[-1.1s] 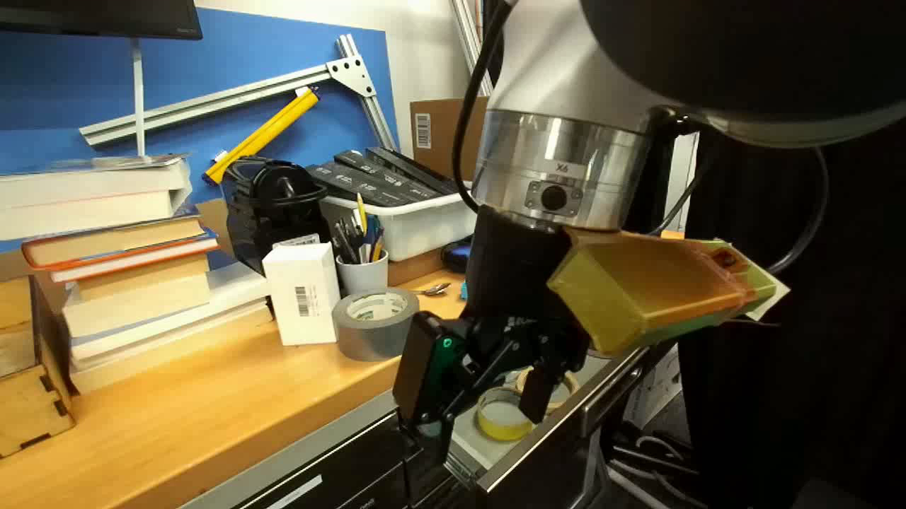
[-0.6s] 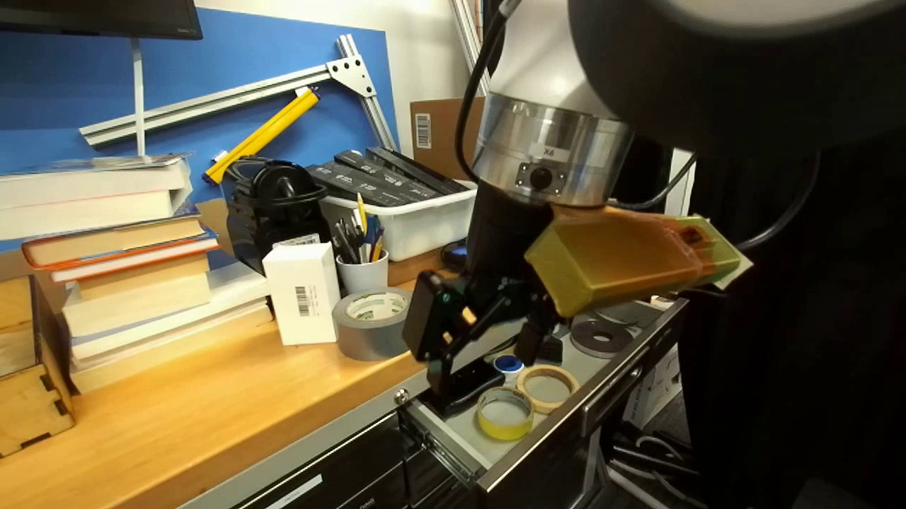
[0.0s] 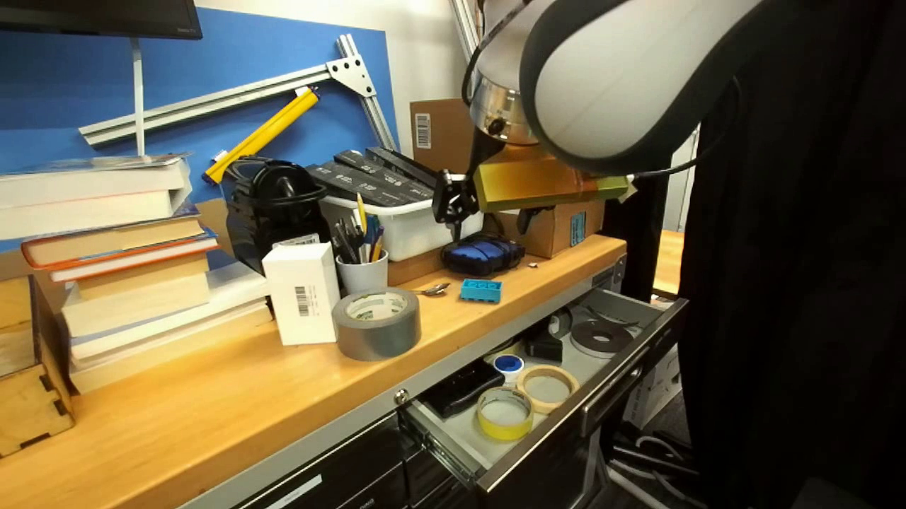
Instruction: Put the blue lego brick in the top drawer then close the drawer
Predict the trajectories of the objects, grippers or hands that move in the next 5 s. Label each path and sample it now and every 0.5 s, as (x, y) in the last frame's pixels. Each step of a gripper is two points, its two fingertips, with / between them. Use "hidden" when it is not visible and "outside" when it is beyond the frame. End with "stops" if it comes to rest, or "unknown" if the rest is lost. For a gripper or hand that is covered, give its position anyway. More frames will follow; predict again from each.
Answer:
blue lego brick: (480, 291) (480, 291) (480, 291) (483, 292) (499, 303) (552, 346) (551, 416) (542, 411) (529, 404) hidden hidden
grey drawer with black front: (549, 385) (549, 385) (549, 385) (549, 385) (549, 385) (549, 385) (549, 385) (542, 381) (520, 373) (491, 365) (487, 363)
gripper: (516, 229)/(456, 238) (518, 259)/(462, 270) (509, 280)/(456, 290) (509, 291)/(462, 299) (520, 306)/(477, 310) (579, 342)/(527, 349) (637, 364)/(571, 378) (663, 442)/(602, 475) (595, 435)/(537, 459) (546, 370)/(493, 383) (540, 358)/(482, 362)

